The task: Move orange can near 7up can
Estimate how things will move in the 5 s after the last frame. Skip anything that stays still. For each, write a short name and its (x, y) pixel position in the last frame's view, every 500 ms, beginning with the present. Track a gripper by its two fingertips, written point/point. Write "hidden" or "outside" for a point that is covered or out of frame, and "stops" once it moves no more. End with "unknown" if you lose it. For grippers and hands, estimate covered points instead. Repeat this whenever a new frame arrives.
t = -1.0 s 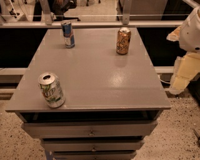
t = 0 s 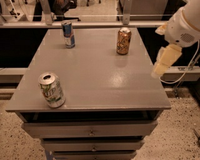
orange can: (123, 41) (123, 41) (123, 41) (123, 41) (123, 41) (122, 41) (118, 42) (117, 39) (116, 40) (108, 46) (100, 56)
robot gripper: (155, 76)/(156, 31) (140, 66)/(147, 30) (127, 60)/(137, 29) (118, 55)/(129, 27) (113, 53)/(125, 28) (112, 50)/(121, 32) (112, 45)/(116, 38) (111, 43)/(115, 35) (110, 43)/(114, 35) (102, 51)/(106, 41) (94, 62)/(98, 50)

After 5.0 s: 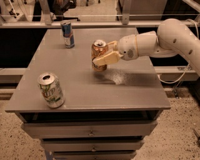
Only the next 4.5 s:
orange can: (100, 56) (92, 65) (86, 74) (81, 80) (77, 84) (73, 86) (71, 86) (71, 85) (70, 83) (70, 83)
robot gripper: (94, 62)/(98, 50) (87, 73)/(90, 58) (82, 83)/(84, 67) (76, 89)/(79, 72) (72, 93)/(75, 75) (69, 95)/(71, 77) (67, 96)/(69, 77) (67, 97)/(70, 74) (71, 101)/(75, 66) (82, 98)/(84, 56)

